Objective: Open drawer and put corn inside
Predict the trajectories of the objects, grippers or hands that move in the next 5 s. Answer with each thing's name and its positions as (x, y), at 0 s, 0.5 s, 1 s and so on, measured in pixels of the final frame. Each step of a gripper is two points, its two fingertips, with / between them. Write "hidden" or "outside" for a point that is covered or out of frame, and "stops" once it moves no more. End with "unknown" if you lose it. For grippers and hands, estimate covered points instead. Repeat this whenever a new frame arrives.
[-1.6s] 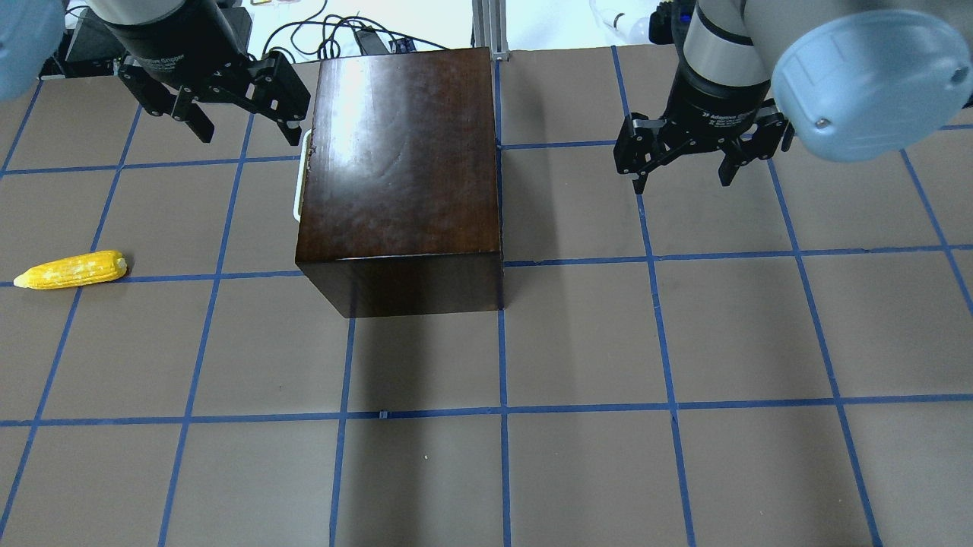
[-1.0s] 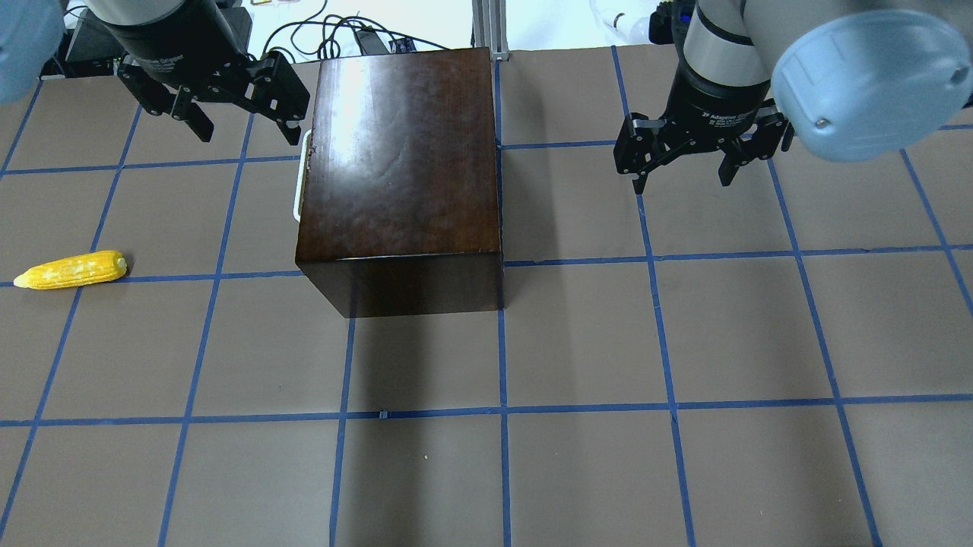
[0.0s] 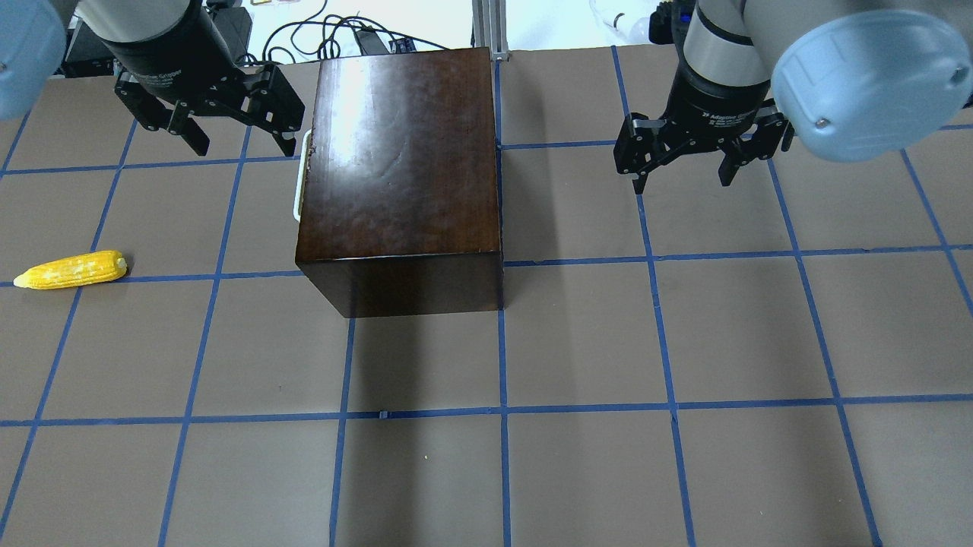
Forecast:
robot's left gripper: (213, 151)/(292, 151) (209, 128)/(284, 123) (193, 143)/(253, 133) (190, 165)/(244, 154) (219, 181)/(267, 171) (241, 184)/(286, 172) (254, 187)/(297, 174) (263, 194)/(305, 180) (268, 189)/(309, 174) (270, 192)/(311, 178) (262, 195)/(302, 182)

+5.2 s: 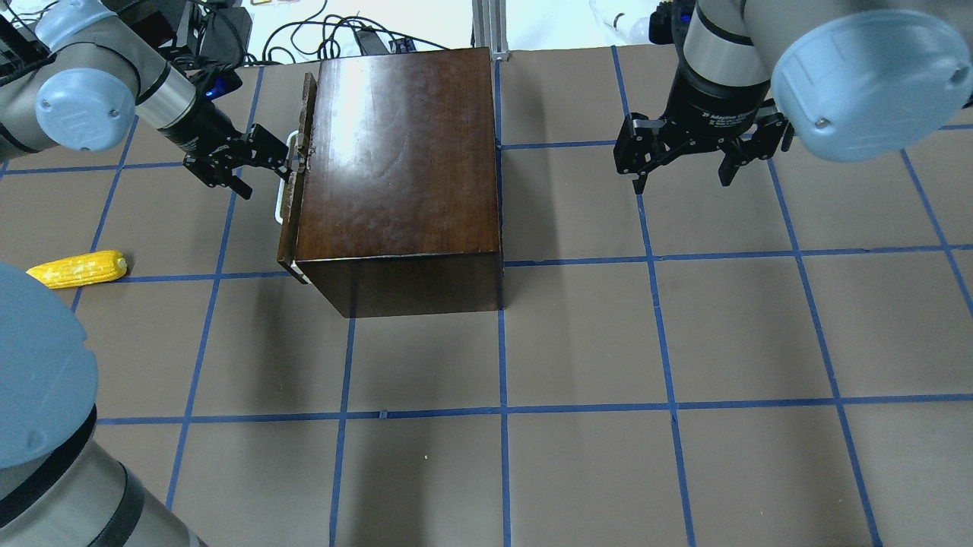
wooden drawer with white handle: (363, 178) (326, 181) (305, 182) (300, 184) (298, 184) (292, 185) stops
robot's left gripper: (248, 197)/(290, 184) (216, 202)/(257, 188) (193, 208)/(236, 196) (187, 205)/(231, 193) (184, 204)/(229, 191) (162, 198)/(210, 189) (128, 199)/(178, 190) (60, 223)/(102, 226) (25, 237)/(49, 260) (18, 247)/(13, 287) (39, 245)/(28, 288)

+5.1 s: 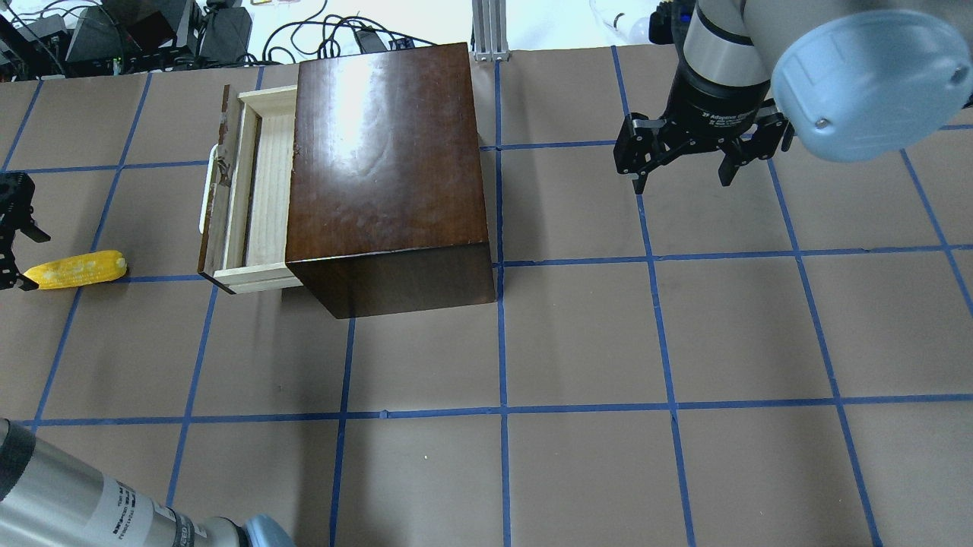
yellow corn cob: (73, 270) (73, 270) (73, 270) (73, 270) (73, 268) (73, 263) (65, 240) (50, 205) (75, 169) (119, 149) (159, 147)
robot's left gripper: (44, 244)/(33, 288) (63, 244)/(48, 289) (81, 247)/(67, 292) (86, 250)/(73, 293) (89, 254)/(81, 280) (88, 258)/(85, 269) (79, 238)/(76, 250) (57, 201)/(56, 212) (90, 164)/(92, 176) (137, 134)/(143, 145) (175, 135)/(185, 142)

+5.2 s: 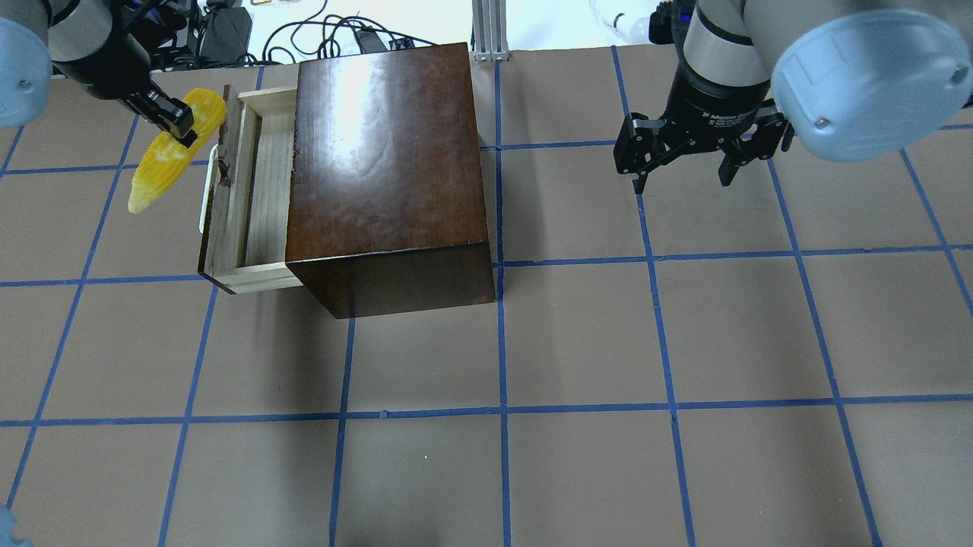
yellow corn cob: (175, 149) (228, 167) (250, 173) (259, 188) (264, 192) stops
robot's left gripper: (193, 139)/(204, 143) (227, 155)/(240, 156) (247, 159)/(261, 159) (225, 156)/(275, 156) (201, 154)/(262, 153) (115, 163)/(175, 161) (88, 192)/(142, 192) (107, 195)/(156, 196) (112, 157)/(173, 161) (211, 138)/(282, 144) (214, 152)/(290, 157)

